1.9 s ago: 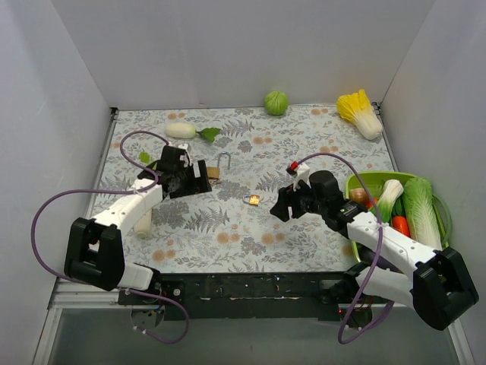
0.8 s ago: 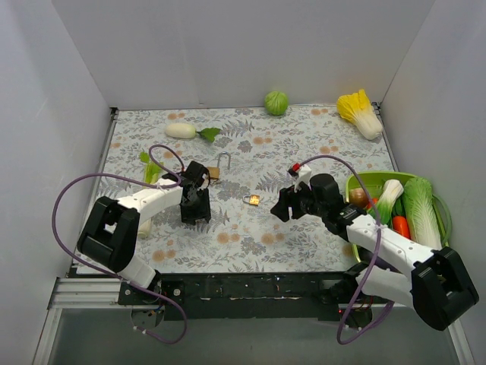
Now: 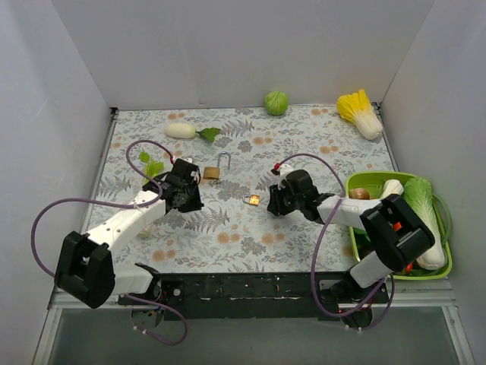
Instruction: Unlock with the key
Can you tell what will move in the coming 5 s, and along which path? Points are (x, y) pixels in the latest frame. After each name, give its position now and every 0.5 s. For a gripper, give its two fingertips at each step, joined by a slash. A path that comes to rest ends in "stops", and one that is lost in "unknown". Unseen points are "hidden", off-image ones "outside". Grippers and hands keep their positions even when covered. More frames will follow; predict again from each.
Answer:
small silver key: hidden hidden hidden hidden (251, 204) hidden hidden (264, 197) (267, 220) (267, 224) (268, 224)
robot's left gripper: (198, 208)/(200, 207) (197, 202)/(199, 202) (201, 193)/(203, 193) (232, 198)/(233, 198) (250, 204)/(251, 204) (254, 205)/(255, 206) (250, 204)/(253, 204) (241, 189)/(254, 199) (250, 205)/(255, 211) (262, 215)/(265, 219) (264, 215)/(266, 218)
robot's right gripper: (267, 208)/(273, 206) (250, 204)/(254, 202) (260, 188)/(271, 184) (260, 201)/(268, 198) (251, 201)/(256, 199) (249, 199)/(253, 197) (249, 198)/(249, 198) (261, 195)/(261, 195) (263, 216)/(263, 216) (263, 220)/(263, 220) (263, 221)/(263, 221)

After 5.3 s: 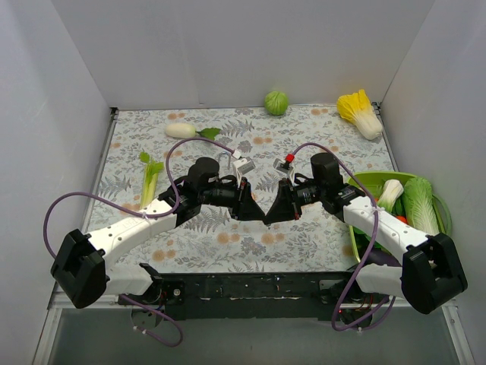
small silver key: (267, 224) (267, 224) (267, 225) (267, 225) (267, 225) (267, 225) (264, 224) (264, 226) (264, 226) (281, 202) (291, 198)
robot's left gripper: (265, 215)/(266, 217) (264, 213)/(265, 216) (262, 215)/(264, 218) (262, 216)/(264, 218) (263, 216)/(264, 219) (264, 218)/(264, 219) (262, 221)/(262, 222) (261, 222)/(262, 223) (255, 208)/(266, 221) (233, 201)/(254, 198) (233, 200)/(258, 198)
robot's right gripper: (263, 221)/(263, 221) (263, 221)/(263, 221) (263, 221)/(263, 221) (263, 221)/(263, 221) (263, 222)/(263, 222) (263, 222)/(263, 222) (267, 229)/(264, 222) (265, 229)/(264, 227) (263, 226)/(263, 226) (283, 201)/(283, 201) (293, 202)/(293, 202)

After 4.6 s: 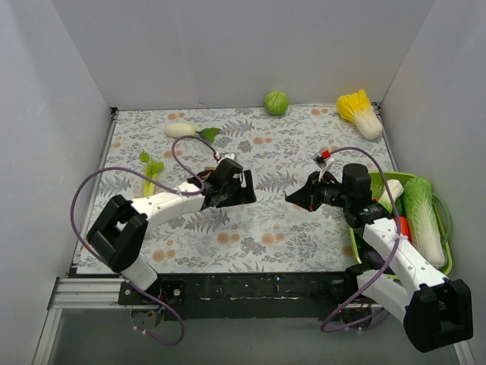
small brass padlock: hidden (249, 196) (249, 196) (249, 196) (248, 198) (251, 203) (250, 213) (248, 223) stops
small silver key: (286, 195) (292, 199) (292, 203) (292, 203) (292, 207) (289, 222) (270, 232) (256, 233) (253, 231) stops
robot's left gripper: (232, 202)/(255, 198) (232, 200)/(257, 199) (236, 199)/(259, 198) (235, 200)/(253, 200) (243, 197)/(252, 197) (246, 203)/(255, 200) (245, 214)/(253, 209) (244, 222)/(250, 217) stops
robot's right gripper: (286, 198)/(286, 198) (294, 202)/(294, 202) (293, 206)/(293, 206) (293, 206)/(293, 206) (293, 208)/(293, 208) (291, 226)/(291, 226) (271, 238)/(271, 238) (257, 235)/(257, 235) (252, 232)/(252, 232) stops

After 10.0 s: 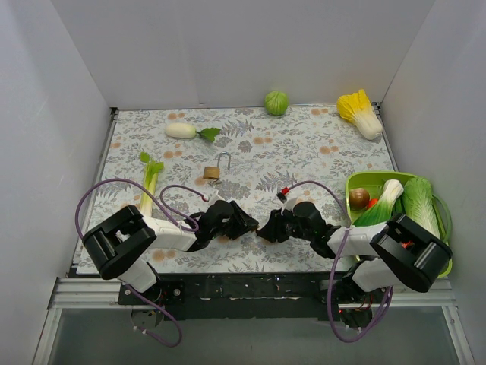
small brass padlock: (255, 225) (255, 225) (255, 224) (254, 221) (255, 217) (258, 213) (262, 206) (265, 214) (265, 225) (258, 239) (256, 240)
small silver key: (257, 231) (257, 232) (257, 231) (256, 229) (258, 225) (261, 222) (265, 217) (264, 226) (260, 238) (249, 251) (247, 252)
robot's left gripper: (250, 227)/(257, 222) (250, 227)/(257, 222) (251, 226)/(257, 221) (251, 224)/(257, 219) (254, 221)/(260, 217) (258, 214)/(263, 214) (262, 208)/(266, 209) (254, 212)/(260, 212) (265, 227)/(264, 231) (257, 241)/(254, 244) (256, 242)/(253, 245)
robot's right gripper: (257, 233)/(262, 231) (257, 234)/(258, 233) (257, 232)/(257, 232) (257, 229)/(257, 229) (259, 227)/(259, 227) (260, 223)/(260, 223) (265, 217)/(265, 217) (274, 204)/(281, 197) (267, 201)/(270, 188) (267, 217)/(265, 202) (262, 235)/(257, 220)

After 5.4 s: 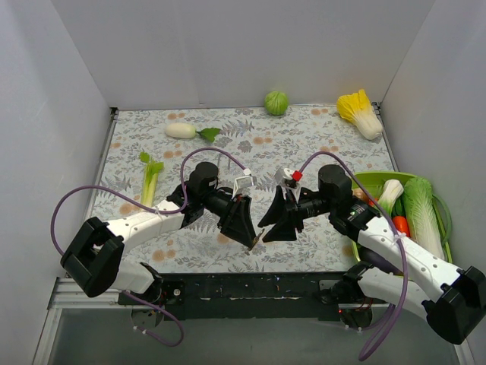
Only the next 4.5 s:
small brass padlock: (257, 240) (257, 239) (257, 236) (260, 226) (258, 218) (248, 211) (245, 200) (241, 191) (236, 183) (234, 179)
small silver key: (248, 252) (248, 251) (251, 246) (255, 235) (255, 225) (245, 218) (244, 206) (240, 198) (235, 190) (233, 186)
robot's left gripper: (256, 242)/(253, 244) (257, 239)/(254, 242) (258, 237)/(257, 240) (256, 219)/(262, 224) (248, 212)/(257, 215) (239, 212)/(249, 213) (241, 194)/(251, 196) (231, 181)/(240, 181) (227, 179)/(237, 180) (224, 171)/(249, 173)
robot's right gripper: (262, 239)/(258, 226) (260, 235)/(259, 232) (260, 233)/(260, 233) (265, 219)/(265, 219) (263, 210)/(267, 207) (274, 208)/(288, 201) (279, 215)/(293, 208) (282, 216)/(296, 209) (281, 217)/(295, 211) (280, 209)/(296, 204)

